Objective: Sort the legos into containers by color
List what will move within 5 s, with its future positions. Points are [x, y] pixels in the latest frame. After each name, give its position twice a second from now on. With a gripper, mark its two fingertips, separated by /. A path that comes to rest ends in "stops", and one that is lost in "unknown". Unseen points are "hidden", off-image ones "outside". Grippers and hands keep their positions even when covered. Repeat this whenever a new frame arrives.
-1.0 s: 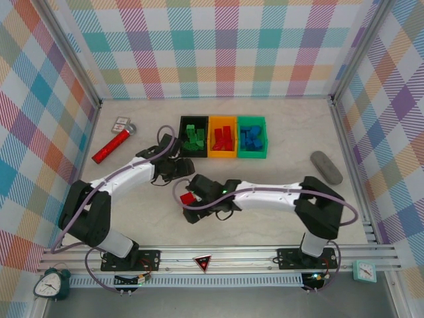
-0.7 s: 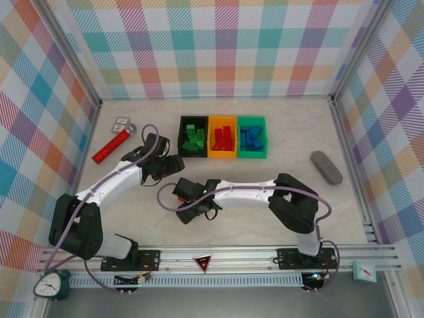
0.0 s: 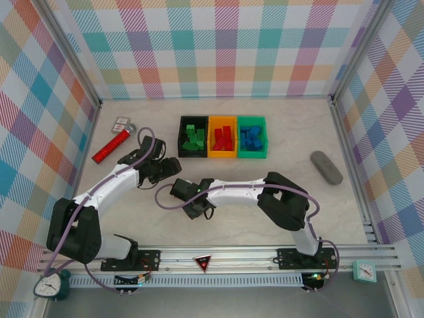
red lego brick: hidden [177, 191] [177, 191] [177, 191] [177, 191] [178, 191] [182, 188] [189, 175] [197, 163] [207, 149] [218, 139]
robot's left gripper: [163, 175]/[176, 169] [164, 176]/[178, 170] [165, 181]/[179, 175] [165, 186]/[180, 179] [165, 192]/[182, 184] [170, 192]/[187, 186] [177, 188]/[185, 187] [178, 189]/[186, 188] [186, 182]/[193, 182] [208, 139]/[215, 139] [213, 131]/[227, 130]
robot's right gripper: [192, 211]/[200, 204] [202, 195]/[208, 192] [216, 147]/[223, 146] [213, 130]/[220, 130] [214, 137]/[224, 136] [225, 146]/[235, 145] [232, 161]/[243, 160] [236, 163]/[247, 162] [241, 167]/[252, 166] [251, 179]/[263, 179] [254, 183]/[267, 182]

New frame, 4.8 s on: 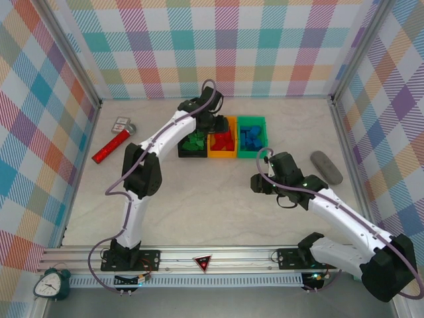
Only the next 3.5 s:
robot's left gripper: [216, 130]/[225, 130] [201, 138]/[219, 137] [161, 156]/[182, 152] [125, 165]/[149, 156] [117, 174]/[139, 165] [126, 160]/[148, 155] [136, 156]/[157, 155] [136, 156]/[158, 155]
robot's right gripper: [253, 182]/[265, 182] [253, 184]/[267, 184] [258, 170]/[278, 171] [281, 151]/[306, 156] [285, 158]/[308, 161] [280, 152]/[302, 152] [278, 153]/[299, 152] [278, 153]/[299, 152]

